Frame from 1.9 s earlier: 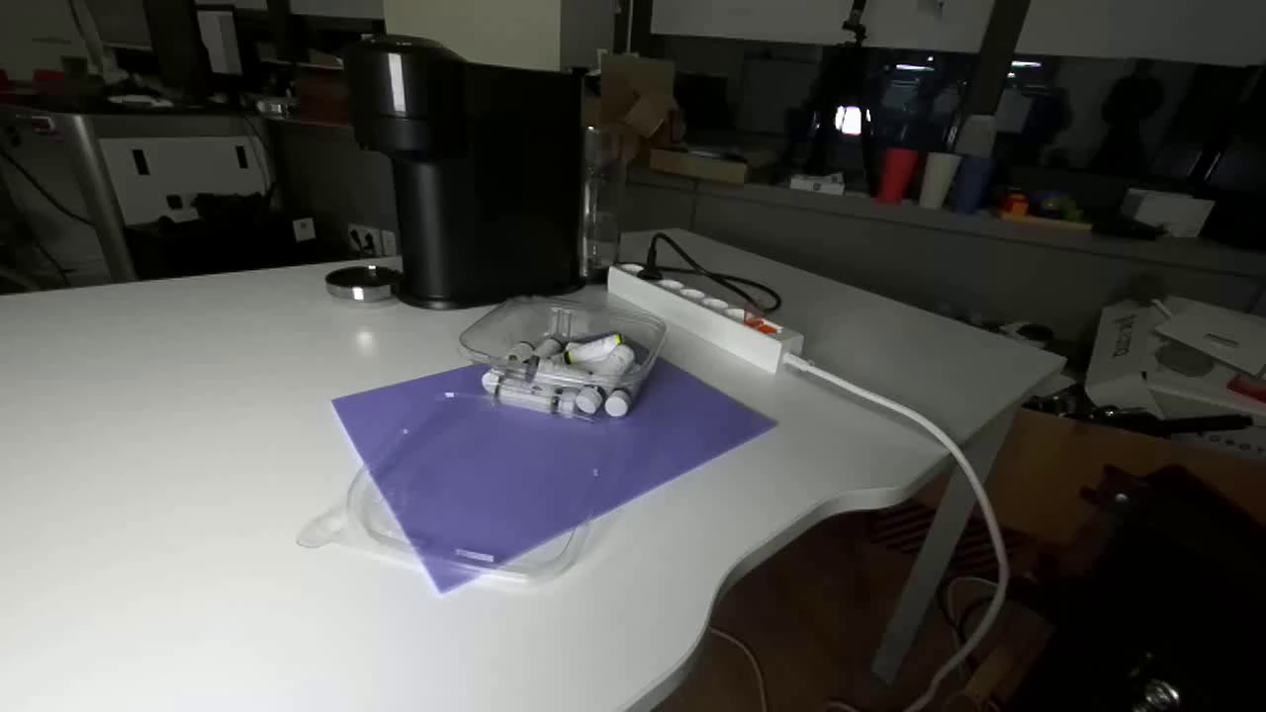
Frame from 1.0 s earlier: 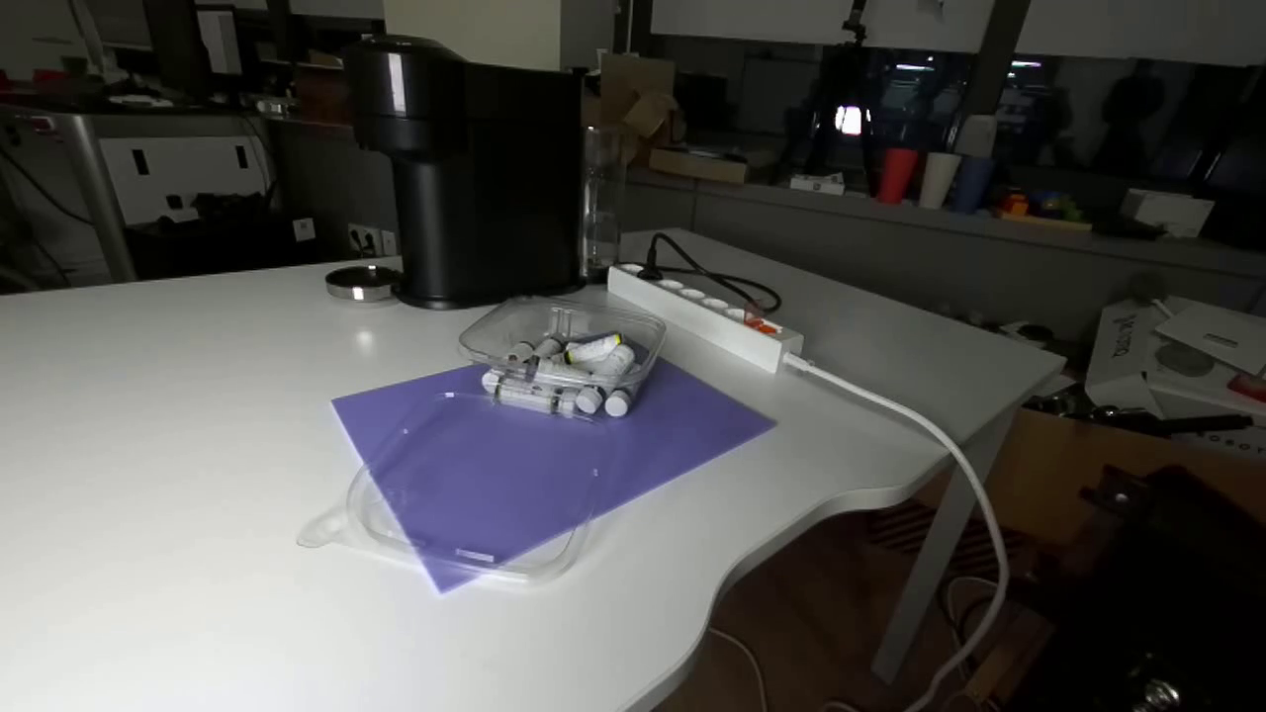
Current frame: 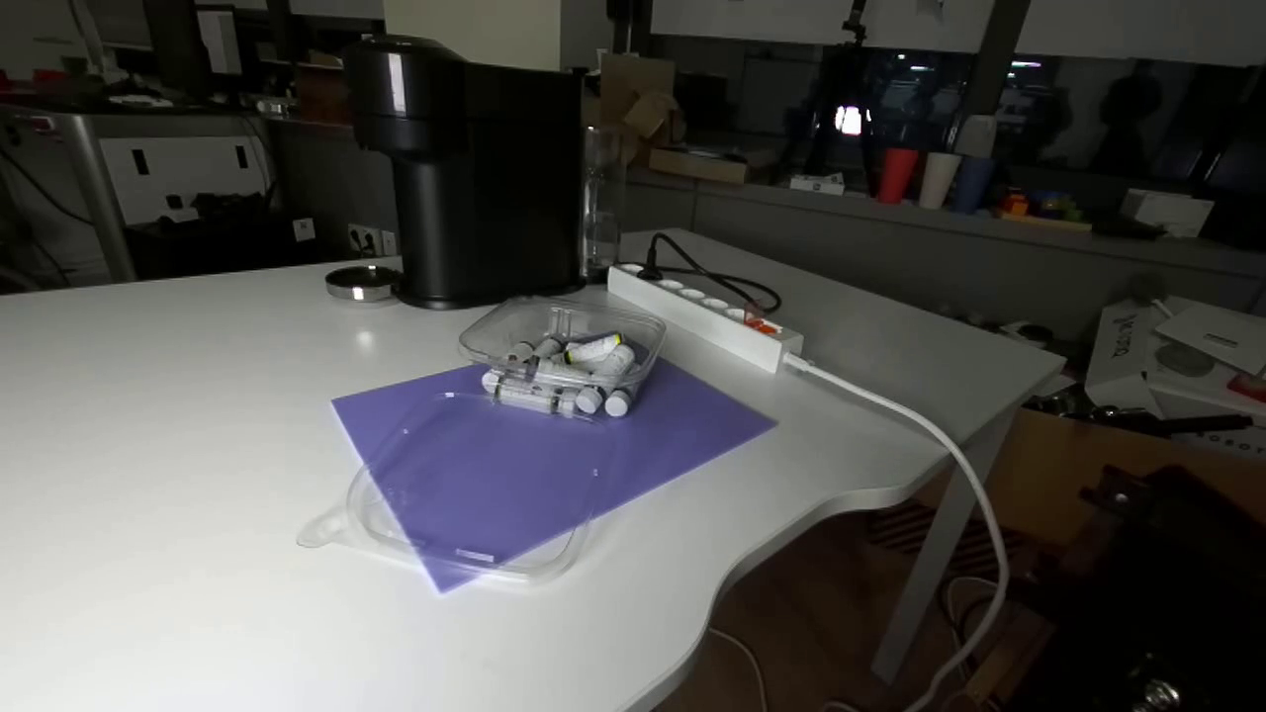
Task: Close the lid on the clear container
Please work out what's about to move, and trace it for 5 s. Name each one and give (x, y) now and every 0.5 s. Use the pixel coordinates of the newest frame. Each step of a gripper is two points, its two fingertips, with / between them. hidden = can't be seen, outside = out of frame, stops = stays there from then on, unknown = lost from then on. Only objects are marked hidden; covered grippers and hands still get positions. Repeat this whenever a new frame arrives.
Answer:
gripper: outside/(627, 16) (722, 181)/(634, 222) (710, 204)/(605, 239) (661, 235)/(537, 243) (644, 298)/(517, 291) (625, 315)/(499, 295) (594, 408)/(467, 377) (593, 405)/(467, 375) (631, 409)/(512, 381) (621, 429)/(502, 401) (556, 440)/(434, 400)

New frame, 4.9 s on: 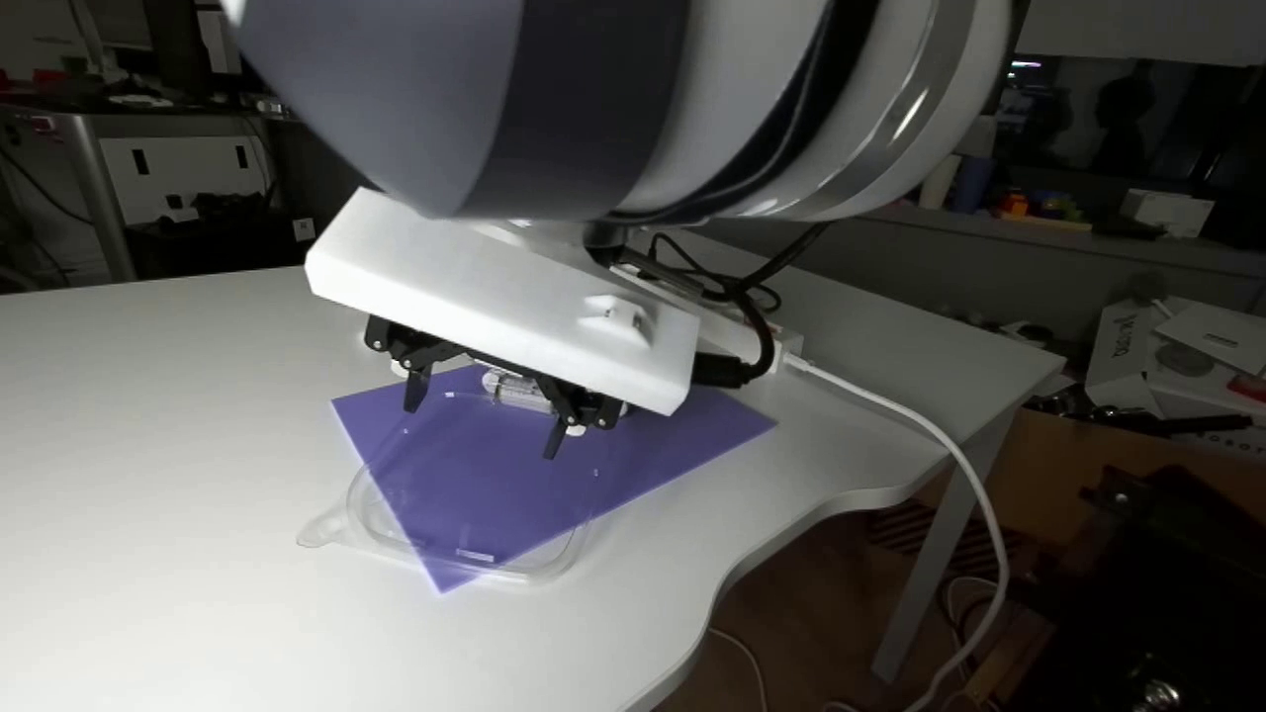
clear plastic container with hinged lid: (508, 433) (508, 433) (508, 433) (508, 432) (508, 432) (508, 433) (508, 433) (507, 432) (504, 431) (498, 404) (492, 368)
gripper: (549, 439)/(425, 400) (612, 466)/(495, 428) (628, 465)/(511, 430) (623, 471)/(508, 435) (600, 485)/(486, 446) (606, 485)/(492, 444) (616, 481)/(505, 440) (613, 484)/(501, 444) (602, 475)/(489, 436) (585, 452)/(473, 410) (546, 358)/(446, 302)

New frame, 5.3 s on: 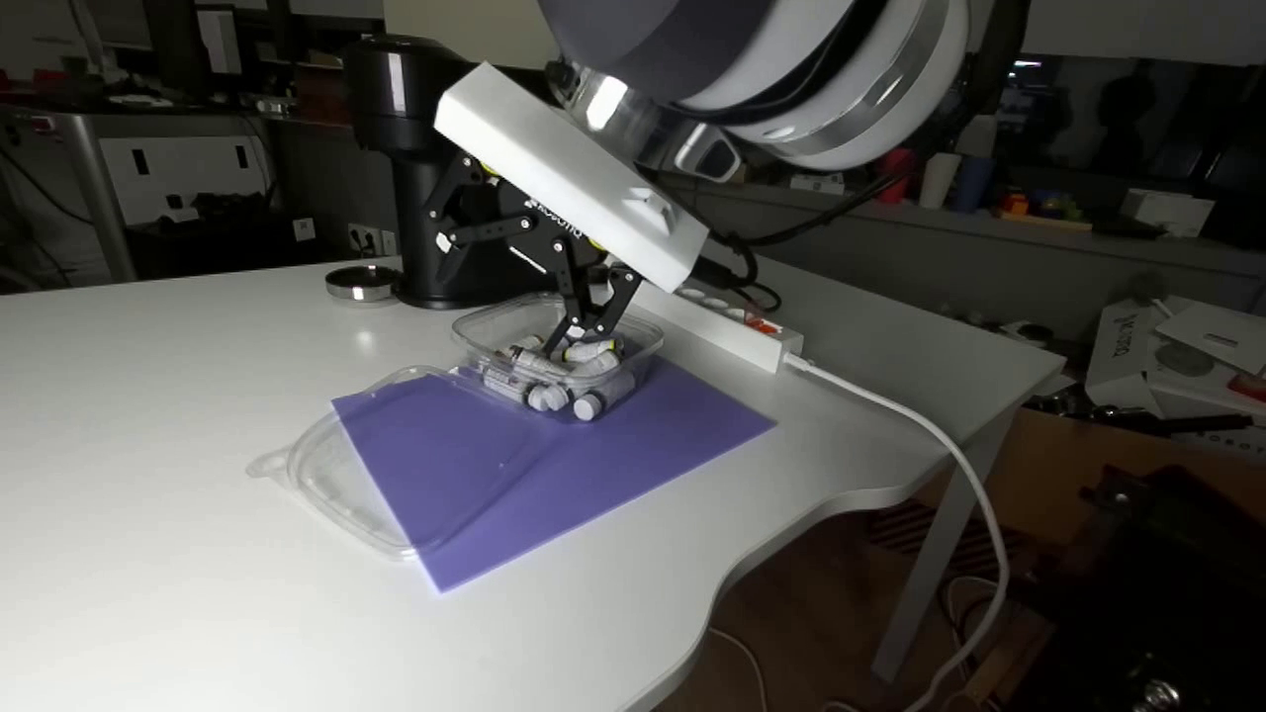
gripper: (550, 340)/(455, 280) (571, 335)/(470, 285) (552, 382)/(438, 330) (540, 353)/(429, 298) (533, 330)/(432, 267) (537, 330)/(437, 268) (537, 331)/(436, 268) (525, 408)/(413, 345) (514, 447)/(395, 384) (531, 467)/(420, 410) (510, 474)/(405, 419)

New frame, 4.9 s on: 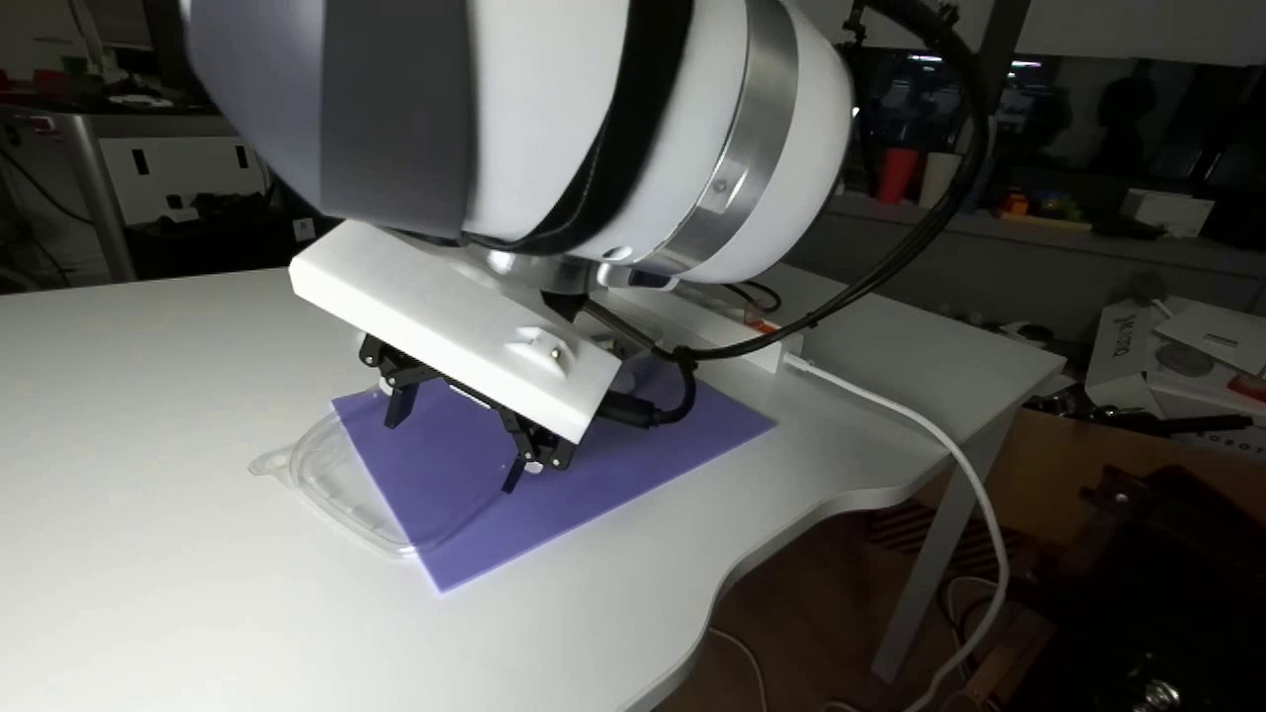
clear plastic container with hinged lid: (479, 415) (471, 402) (469, 398) (469, 398) (469, 398) (469, 398) (469, 398) (467, 392) (467, 388) (485, 321) (483, 328)
gripper: (514, 475)/(408, 420) (481, 468)/(377, 413) (442, 473)/(334, 412) (419, 512)/(313, 441) (429, 515)/(325, 444) (433, 515)/(329, 445) (433, 515)/(329, 445) (456, 465)/(365, 400) (454, 454)/(368, 389) (350, 312)/(275, 237) (324, 185)/(261, 104)

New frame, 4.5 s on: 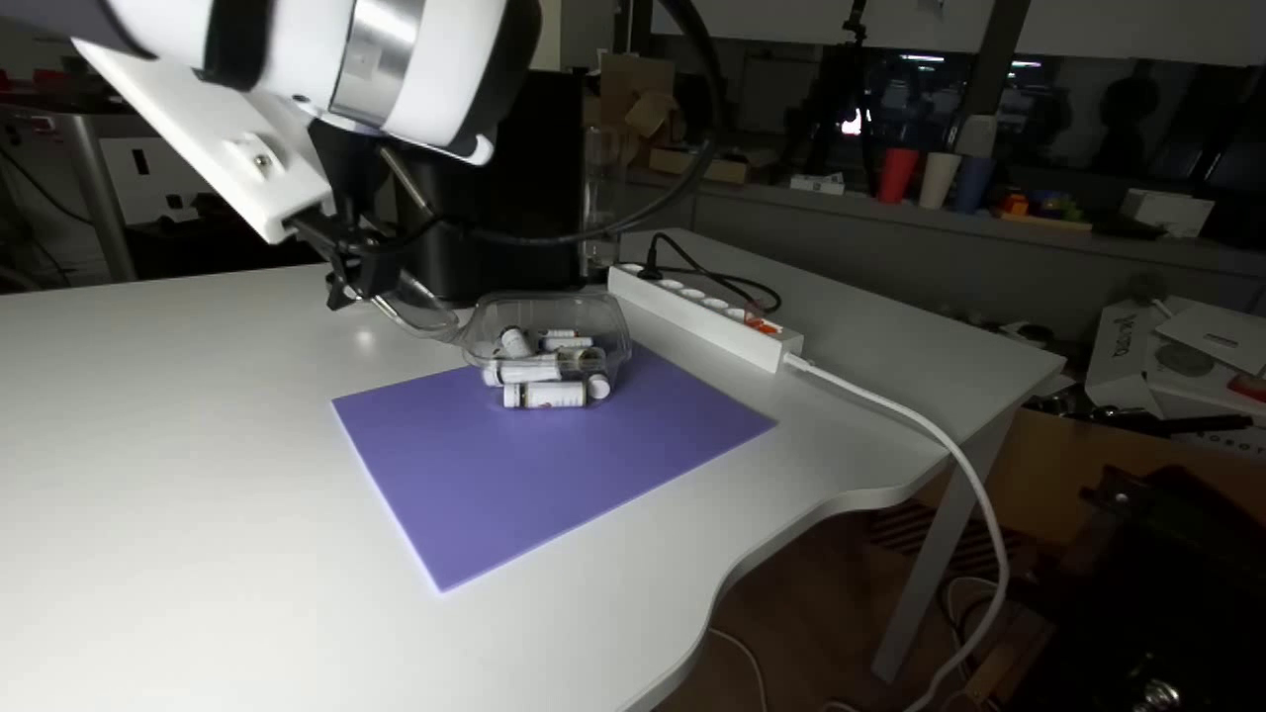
clear plastic container with hinged lid: (487, 316) (482, 329) (478, 342) stops
gripper: (345, 301)/(270, 225) (325, 180)/(262, 99) (324, 185)/(265, 105) (366, 380)/(305, 309) (387, 414)/(324, 344) (398, 378)/(337, 312) (389, 391)/(327, 324) (388, 388)/(331, 322) (384, 392)/(358, 360) (374, 406)/(338, 359) (398, 395)/(348, 325)

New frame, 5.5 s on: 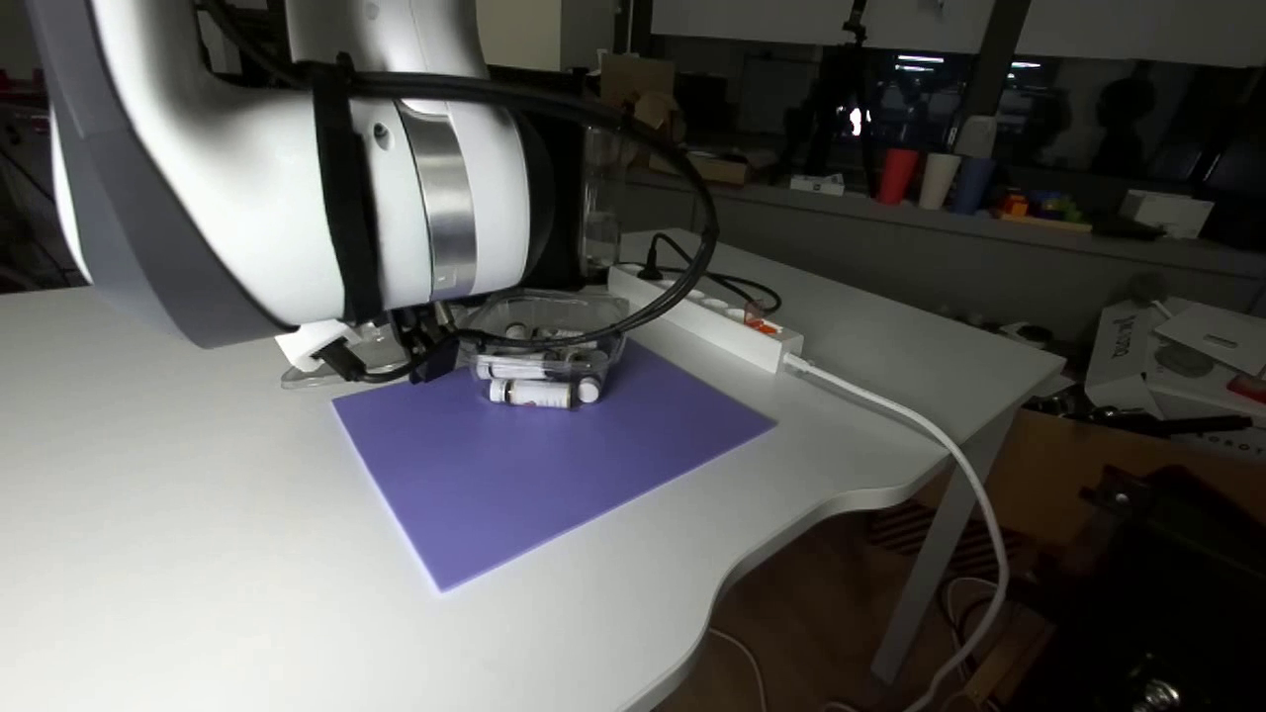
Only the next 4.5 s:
clear plastic container with hinged lid: (475, 346) (475, 346) (438, 346) (425, 356) (455, 373) (525, 379) (558, 387) stops
purple mat: (538, 447) (538, 447) (531, 447) (529, 446) (530, 445) (558, 440) (586, 441) stops
gripper: (424, 373)/(386, 321) (411, 371)/(397, 353) (365, 347)/(362, 344) (324, 363)/(320, 360) (405, 400)/(400, 397) (532, 392)/(524, 388) (629, 413)/(580, 380) (648, 406)/(583, 341) (623, 452)/(559, 381) (601, 458)/(537, 383)

